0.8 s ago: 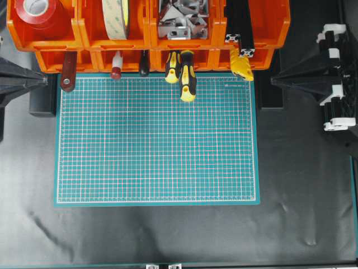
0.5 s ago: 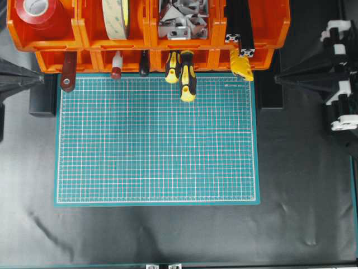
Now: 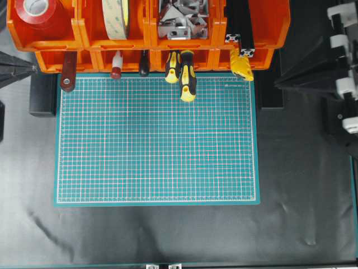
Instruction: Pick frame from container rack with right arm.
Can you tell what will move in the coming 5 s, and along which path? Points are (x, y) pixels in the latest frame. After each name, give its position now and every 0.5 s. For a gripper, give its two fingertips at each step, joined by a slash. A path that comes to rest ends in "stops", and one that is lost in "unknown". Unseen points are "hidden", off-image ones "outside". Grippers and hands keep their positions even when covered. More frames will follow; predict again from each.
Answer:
black aluminium extrusion frame: (246, 26) (246, 26) (246, 26) (246, 26) (246, 26) (246, 26) (246, 25) (246, 26) (246, 58) (246, 90) (240, 126)
robot's left gripper: (25, 57)/(25, 62) (26, 58)/(26, 63) (25, 56)/(24, 61) (24, 56)/(24, 61) (24, 56)/(24, 61) (24, 55)/(24, 60) (22, 55)/(22, 60) (17, 53)/(16, 58) stops
robot's right gripper: (280, 87)/(279, 79) (261, 79)/(262, 71) (257, 72)/(260, 56) (247, 87)/(255, 45) (242, 66)/(251, 25) (241, 61)/(252, 19) (240, 59)/(250, 19) (243, 56)/(249, 31) (264, 51)/(271, 36) (270, 91)/(276, 79) (243, 167)/(246, 159)

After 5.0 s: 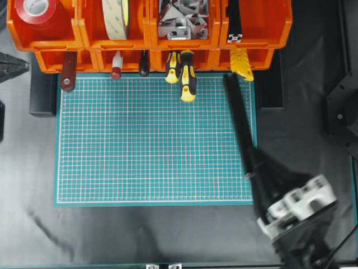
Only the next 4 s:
black aluminium extrusion frame: (240, 126) (208, 134) (176, 142) (164, 144) (166, 143) (168, 143) (170, 145) (172, 147) (173, 149)
robot's left gripper: (17, 54)/(17, 60) (12, 54)/(12, 59) (6, 51)/(6, 56) stops
robot's right gripper: (244, 166)/(247, 158) (213, 201)/(210, 194) (187, 178)/(181, 170) (174, 152)/(168, 143) (178, 159)/(171, 150) (187, 173)/(171, 149) (192, 182)/(177, 153) (199, 192)/(186, 159) (197, 194)/(187, 158)

